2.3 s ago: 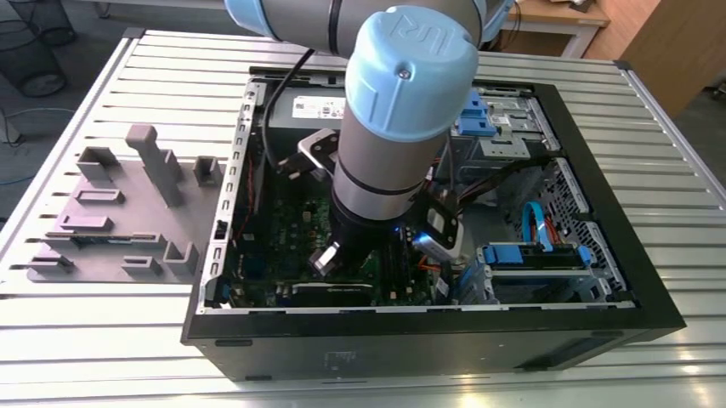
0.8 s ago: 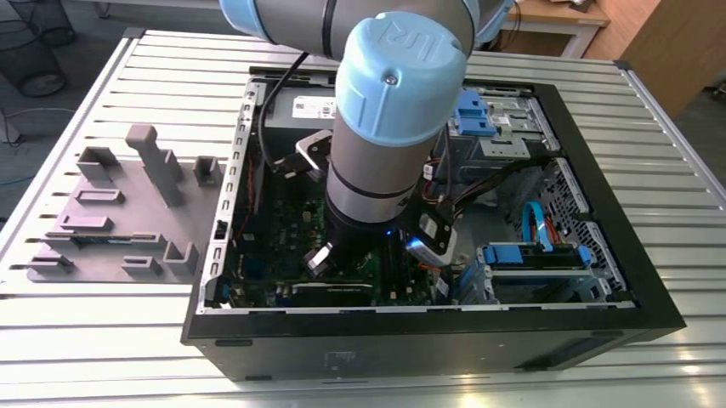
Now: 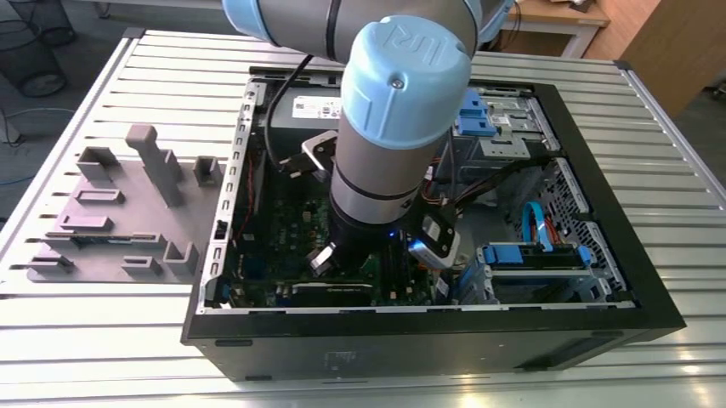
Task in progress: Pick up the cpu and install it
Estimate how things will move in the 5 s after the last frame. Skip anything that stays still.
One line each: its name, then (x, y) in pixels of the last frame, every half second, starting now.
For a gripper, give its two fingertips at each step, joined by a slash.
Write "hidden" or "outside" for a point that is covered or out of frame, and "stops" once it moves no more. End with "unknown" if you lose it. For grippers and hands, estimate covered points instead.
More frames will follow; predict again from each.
gripper: (355, 275)/(355, 275) (355, 273)/(355, 274) (355, 272)/(355, 272) (355, 270)/(355, 270) (355, 268)/(355, 268) (355, 266)/(355, 266) (356, 263)/(355, 263) (355, 260)/(355, 260) (356, 257)/(355, 258) (356, 254)/(355, 255) (356, 251)/(355, 252)

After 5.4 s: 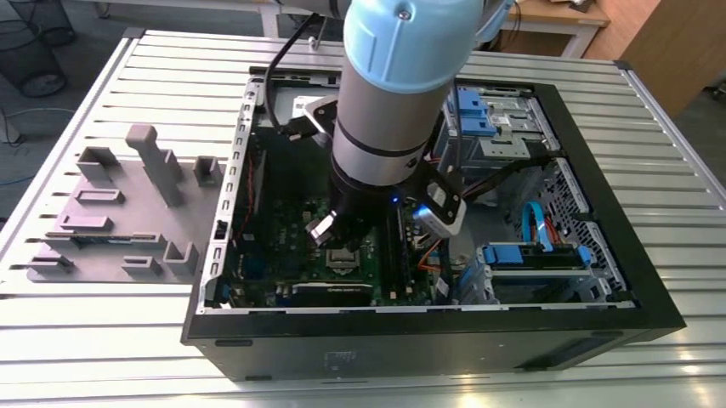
gripper: (356, 249)/(355, 250) (356, 246)/(355, 247) (356, 243)/(355, 244) (356, 240)/(355, 240) (356, 237)/(355, 237) (356, 234)/(355, 234) (355, 230)/(355, 230) (355, 225)/(355, 225) (355, 221)/(355, 221) stops

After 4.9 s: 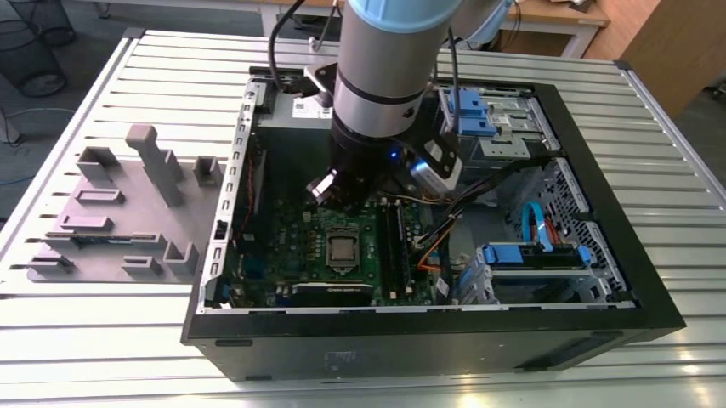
gripper: (355, 216)/(354, 217) (355, 213)/(354, 213) (354, 209)/(354, 209) (354, 207)/(354, 207) (354, 204)/(354, 204) (354, 201)/(354, 201) (354, 198)/(354, 198) (353, 196)/(353, 196) (350, 196)/(350, 196) (345, 196)/(345, 196) (344, 199)/(344, 199)

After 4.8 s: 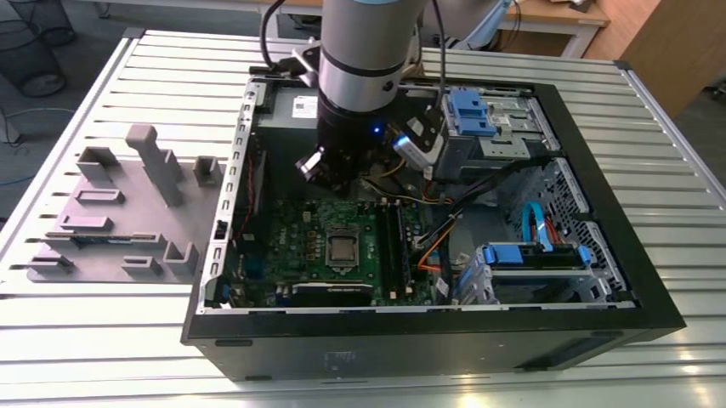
gripper: (344, 198)/(344, 198) (344, 202)/(344, 202) (344, 207)/(344, 207) (346, 208)/(346, 209) (351, 212)/(351, 212) (352, 220)/(352, 220) stops

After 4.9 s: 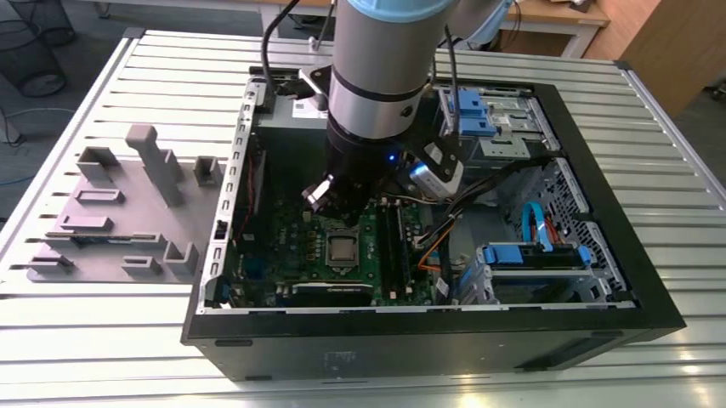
gripper: (353, 226)/(352, 226) (353, 220)/(353, 220) (354, 215)/(353, 216) (354, 211)/(353, 211) (354, 205)/(354, 205) (357, 201)/(356, 202) (360, 199)/(359, 199) (362, 195)/(362, 196) stops

